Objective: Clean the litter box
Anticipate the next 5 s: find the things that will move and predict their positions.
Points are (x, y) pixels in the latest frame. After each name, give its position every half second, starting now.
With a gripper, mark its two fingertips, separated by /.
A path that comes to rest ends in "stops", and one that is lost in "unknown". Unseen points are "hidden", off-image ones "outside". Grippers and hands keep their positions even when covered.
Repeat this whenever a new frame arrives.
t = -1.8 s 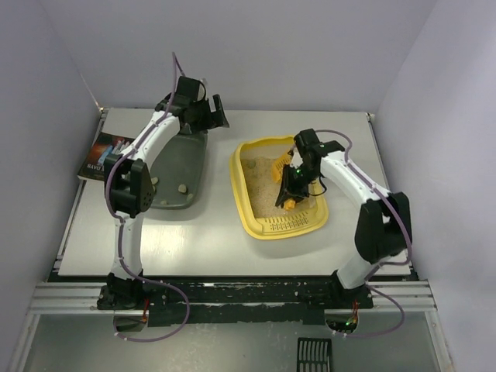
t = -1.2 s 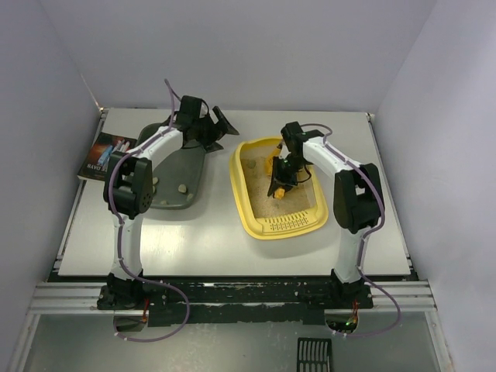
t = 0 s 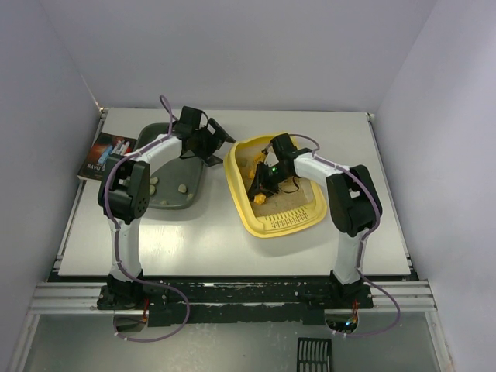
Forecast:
orange slotted litter scoop: (258, 172) (254, 175) (261, 176) (274, 178) (283, 181) (281, 181) (277, 166) (286, 166) (284, 176) (268, 191) (270, 176)
small grey-green clump: (242, 162) (242, 166) (250, 168) (264, 170) (274, 171) (286, 181) (284, 166) (292, 164) (276, 168) (256, 183) (272, 174)
left gripper: (223, 161)/(236, 142) (222, 161)/(237, 141) (222, 157)/(238, 140) (204, 152)/(224, 141) (162, 165)/(181, 160) (140, 184)/(159, 181) (131, 191)/(149, 187) stops
right gripper: (249, 197)/(255, 200) (248, 199)/(254, 204) (250, 202)/(255, 207) (259, 206)/(263, 211) (264, 214)/(267, 218) (261, 212)/(264, 217) (258, 198)/(261, 202) (270, 201)/(276, 204) (274, 211)/(282, 213) (258, 227)/(263, 230) (255, 213)/(258, 218)

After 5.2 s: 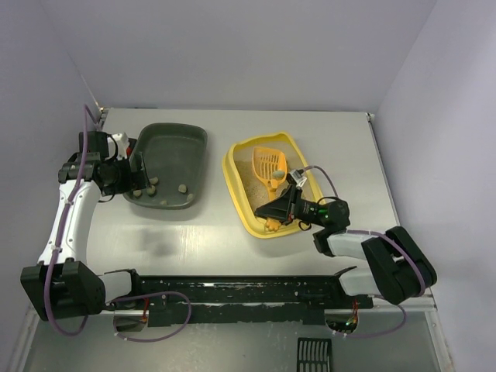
orange slotted litter scoop: (270, 176) (258, 155) (211, 152) (189, 167) (185, 180) (188, 170) (224, 144) (292, 145) (289, 150) (286, 151) (276, 161)
small grey-green clump: (278, 174) (266, 152) (219, 148) hidden hidden hidden (177, 196) stops
left gripper: (131, 191)/(150, 187) (117, 191)/(134, 185) (97, 182)/(113, 175) (91, 183)/(106, 177) (89, 187)/(105, 181) (88, 180)/(105, 172) (111, 153)/(129, 148) (162, 124)/(180, 126) (189, 116)/(208, 120) (218, 126)/(236, 132) (221, 125)/(239, 131)
right gripper: (255, 210)/(257, 215) (242, 190)/(246, 195) (203, 189)/(209, 192) (172, 182)/(178, 181) (156, 181)/(160, 176) (171, 192)/(176, 188) (232, 188)/(240, 189) (283, 183)/(291, 187) (278, 186)/(286, 190) (275, 188)/(283, 192) (267, 197)/(275, 201)

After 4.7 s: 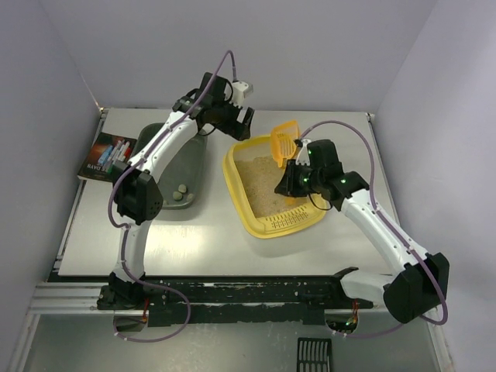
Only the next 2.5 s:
orange slotted litter scoop: (285, 153) (268, 169) (256, 172) (260, 176) stops
left gripper: (229, 133)/(246, 140) (215, 117)/(233, 123) (180, 106)/(199, 106) (176, 106)/(196, 105) (174, 109)/(193, 108) (168, 115)/(188, 114)
right gripper: (274, 191)/(282, 195) (261, 203)/(268, 207) (252, 202)/(259, 204) (254, 202)/(268, 203) (257, 193)/(277, 194) (261, 184)/(288, 184)

